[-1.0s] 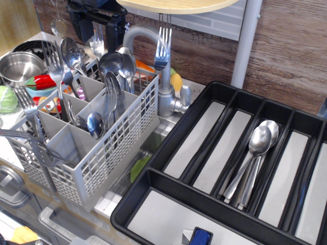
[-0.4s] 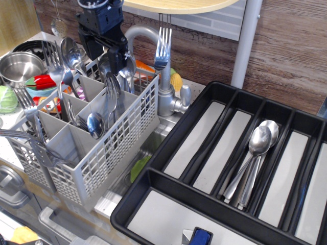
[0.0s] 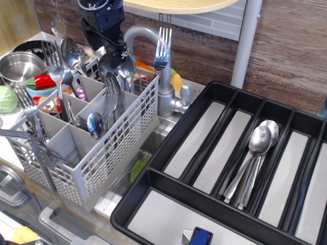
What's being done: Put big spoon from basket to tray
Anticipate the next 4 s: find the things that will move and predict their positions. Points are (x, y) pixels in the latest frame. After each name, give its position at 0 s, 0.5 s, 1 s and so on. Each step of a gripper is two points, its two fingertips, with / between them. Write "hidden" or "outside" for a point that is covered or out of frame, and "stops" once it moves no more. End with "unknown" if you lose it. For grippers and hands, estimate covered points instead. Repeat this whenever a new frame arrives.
big metal spoon: (109, 90) (107, 90) (99, 89) (94, 52) (149, 48) (186, 78) (220, 117) (233, 125) (239, 133)
black robot gripper: (98, 52)/(115, 67) (104, 54)/(114, 64) (103, 55)/(106, 58) outside outside outside (209, 63)/(216, 66) (222, 80)/(229, 82) (223, 88)/(230, 90)

